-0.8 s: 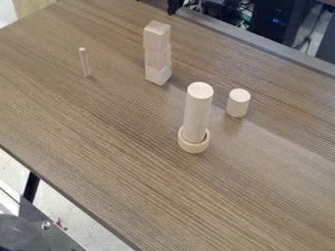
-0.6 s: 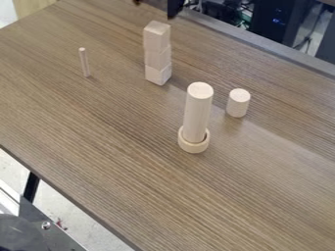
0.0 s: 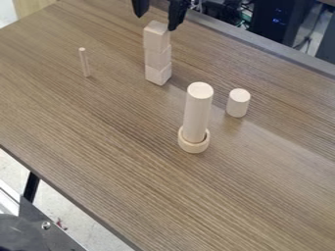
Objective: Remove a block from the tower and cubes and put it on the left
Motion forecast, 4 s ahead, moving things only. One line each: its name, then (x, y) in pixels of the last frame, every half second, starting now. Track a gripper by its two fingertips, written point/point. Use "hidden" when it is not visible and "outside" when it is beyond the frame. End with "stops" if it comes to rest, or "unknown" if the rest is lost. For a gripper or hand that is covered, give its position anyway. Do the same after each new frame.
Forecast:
wooden cube: (157, 36) (152, 36) (146, 38) (145, 34) (146, 26) (141, 11) (135, 13) (131, 24) (128, 36)
black gripper: (139, 17)/(171, 30) (136, 26)/(162, 38) (131, 32)/(154, 42) (129, 28)/(152, 37) (130, 22)/(153, 29) (126, 7)/(149, 14) (121, 9)/(143, 16) (117, 23)/(140, 30) (113, 36)/(138, 44)

